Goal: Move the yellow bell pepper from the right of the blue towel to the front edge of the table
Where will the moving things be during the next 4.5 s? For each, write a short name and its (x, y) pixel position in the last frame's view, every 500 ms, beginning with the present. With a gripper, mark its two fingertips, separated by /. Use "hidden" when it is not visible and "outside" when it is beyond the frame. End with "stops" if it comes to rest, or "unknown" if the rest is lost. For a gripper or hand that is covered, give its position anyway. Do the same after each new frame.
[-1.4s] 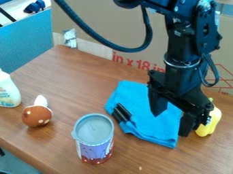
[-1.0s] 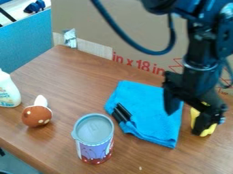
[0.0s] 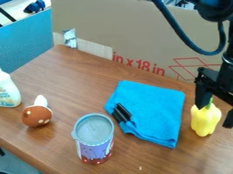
yellow bell pepper: (205, 118) (205, 118) (205, 118) (206, 118) (203, 120) (188, 138) (171, 155) (152, 169) (153, 170) (156, 170)
black robot gripper: (200, 108)/(227, 127) (203, 98)/(229, 114) (200, 95)/(226, 111) (208, 100)/(217, 105) (205, 101)/(211, 105) (190, 118)/(196, 121) (174, 136)/(180, 140) (155, 157)/(161, 162) (150, 143)/(165, 160) (152, 110)/(179, 132)

